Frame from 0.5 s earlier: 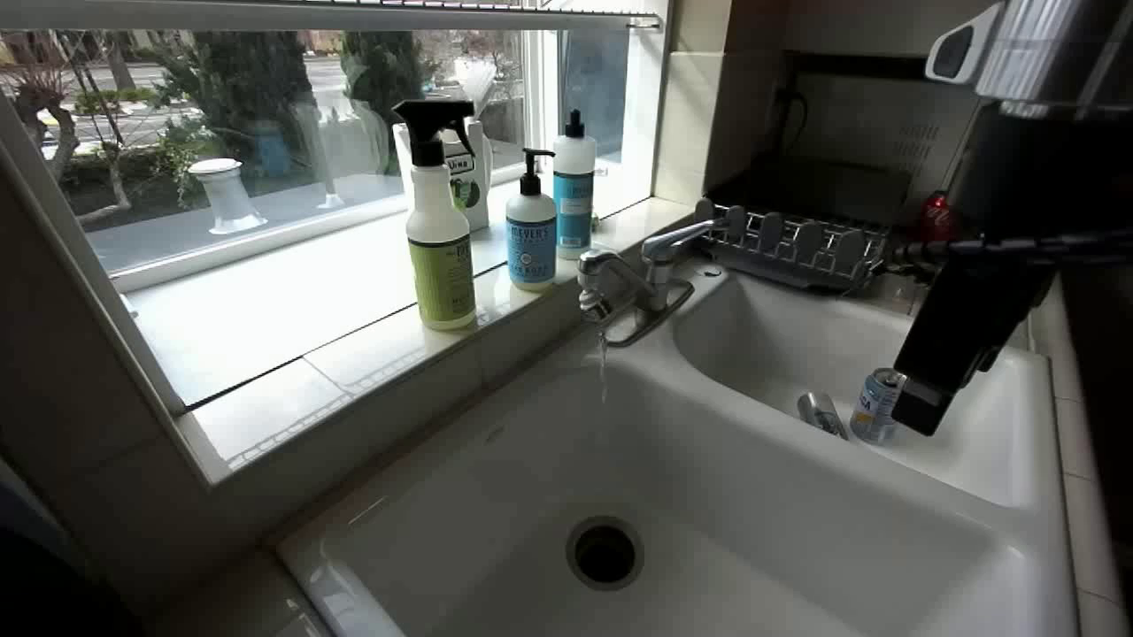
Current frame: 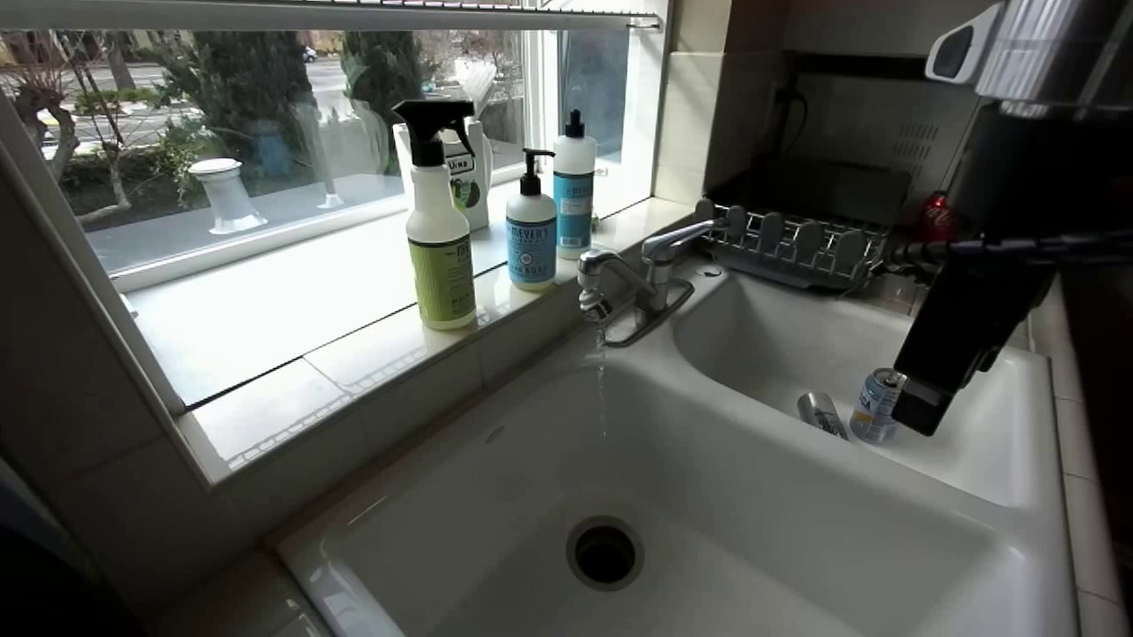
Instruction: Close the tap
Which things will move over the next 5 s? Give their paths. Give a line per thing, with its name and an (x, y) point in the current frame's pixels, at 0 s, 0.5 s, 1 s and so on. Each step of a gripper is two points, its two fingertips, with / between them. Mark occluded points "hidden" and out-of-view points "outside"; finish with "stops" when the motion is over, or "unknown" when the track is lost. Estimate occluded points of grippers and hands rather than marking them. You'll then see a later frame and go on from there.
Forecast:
black robot gripper: (914, 426)/(926, 414) (816, 329)/(827, 320) (718, 232)/(728, 227) (691, 186)/(702, 183) (714, 171)/(724, 169) (734, 160)/(743, 156) (720, 173)/(729, 170) (723, 186)/(732, 182) (713, 211)/(722, 207) (711, 221)/(721, 218) (709, 230)/(720, 228)

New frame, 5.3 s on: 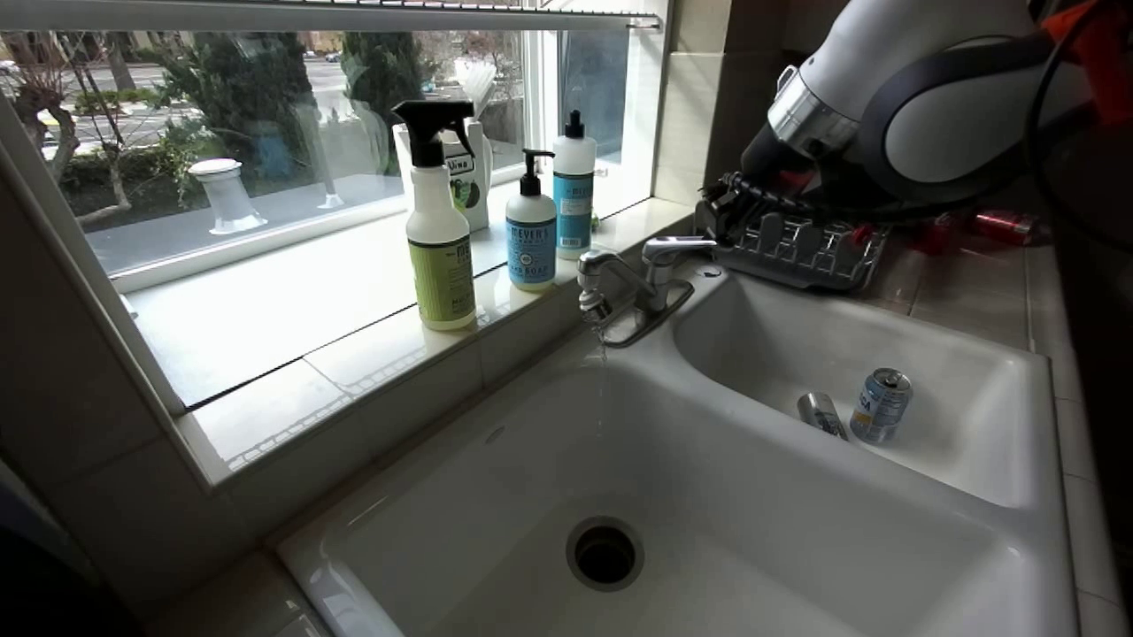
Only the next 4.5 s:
black robot gripper: (708, 237)/(719, 235) (708, 237)/(719, 235) (708, 237)/(719, 235) (708, 237)/(719, 235) (708, 237)/(719, 235) (712, 238)/(722, 236) (722, 241)/(733, 239) (746, 272)/(755, 267) (780, 286)/(789, 279) (804, 294)/(813, 287)

